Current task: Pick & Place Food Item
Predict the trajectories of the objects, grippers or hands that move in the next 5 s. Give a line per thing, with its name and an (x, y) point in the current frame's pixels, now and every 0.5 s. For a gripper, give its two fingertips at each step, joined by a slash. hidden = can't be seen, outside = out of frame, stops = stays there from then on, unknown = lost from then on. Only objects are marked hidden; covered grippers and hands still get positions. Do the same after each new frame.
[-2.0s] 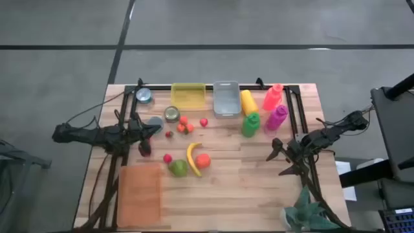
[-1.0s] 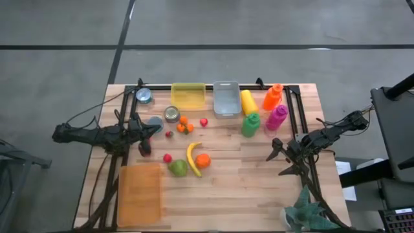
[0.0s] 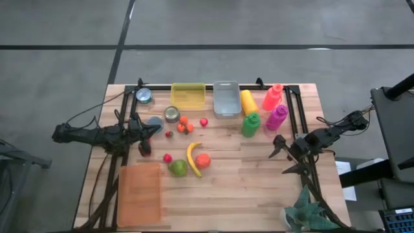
robot's right gripper: (282, 173)/(269, 158) (279, 165)/(268, 149) (263, 153)/(261, 137) (246, 147)/(247, 129) (248, 135)/(250, 117) (228, 130)/(232, 115) (212, 131)/(213, 114) (205, 125)/(207, 109) (218, 115)/(222, 100) (239, 104)/(246, 88) (259, 101)/(270, 87)

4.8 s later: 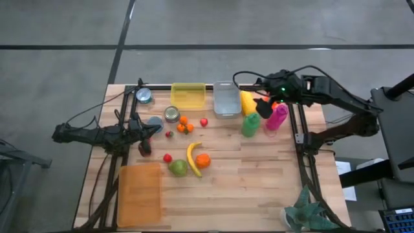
robot's right gripper: (254, 100)/(263, 86) (266, 105)/(276, 92) (266, 100)/(278, 88) (271, 99)/(285, 89) (271, 101)/(284, 90) (278, 91)/(293, 84) (263, 85)/(276, 77) (263, 85)/(277, 78) (269, 90)/(283, 83) (271, 90)/(285, 83) (267, 86)/(281, 79)

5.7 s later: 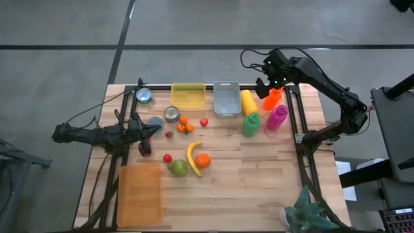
robot's right gripper: (258, 91)/(270, 84) (255, 88)/(267, 80) (257, 89)/(269, 82) (268, 88)/(281, 80) (271, 87)/(284, 80) (270, 90)/(283, 83) (268, 92)/(281, 85) stops

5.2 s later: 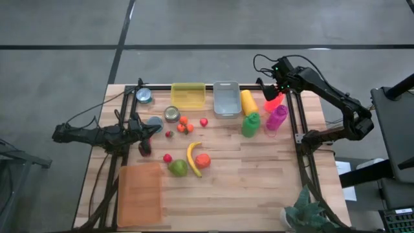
orange-red plastic bottle: (274, 98) (275, 99) (275, 99) (275, 99) (275, 99) (274, 93) (264, 85) (245, 87) (227, 103) (214, 125) (206, 137)
robot's right gripper: (271, 92)/(280, 88) (272, 94)/(281, 90) (273, 94)/(281, 91) (273, 94)/(281, 91) (273, 94)/(281, 91) (273, 88)/(281, 85) (268, 79)/(276, 75) (249, 86)/(253, 78) (232, 101)/(234, 92) (222, 125)/(222, 115) (211, 135)/(211, 125)

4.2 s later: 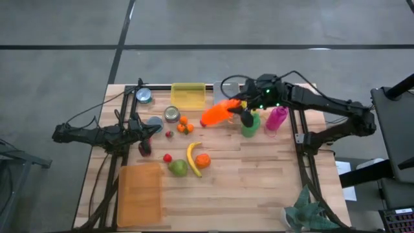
orange-red plastic bottle: (221, 112) (210, 133) (204, 140) (199, 148) (195, 157) (193, 162) (192, 167) (199, 163) (202, 160) stops
round orange fruit: (202, 161) (202, 161) (202, 161) (203, 160) (203, 160) (205, 159) (206, 159) (208, 157) (210, 154) stops
robot's right gripper: (227, 111)/(228, 102) (218, 132)/(218, 121) (210, 138)/(210, 128) (202, 156)/(201, 145) (191, 162)/(191, 151) (192, 162)/(193, 152) (190, 168)/(191, 157) (199, 161)/(201, 151) (198, 160)/(200, 150) stops

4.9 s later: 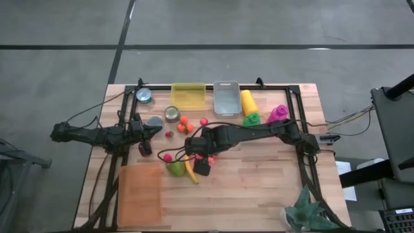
robot's right gripper: (197, 161)/(200, 148) (195, 158)/(199, 144) (192, 154)/(195, 138) (188, 152)/(191, 135) (176, 151)/(178, 134) (169, 133)/(175, 116) (204, 125)/(211, 110) (241, 119)/(247, 105) (254, 120)/(259, 105) (253, 120)/(258, 105) (246, 124)/(251, 109)

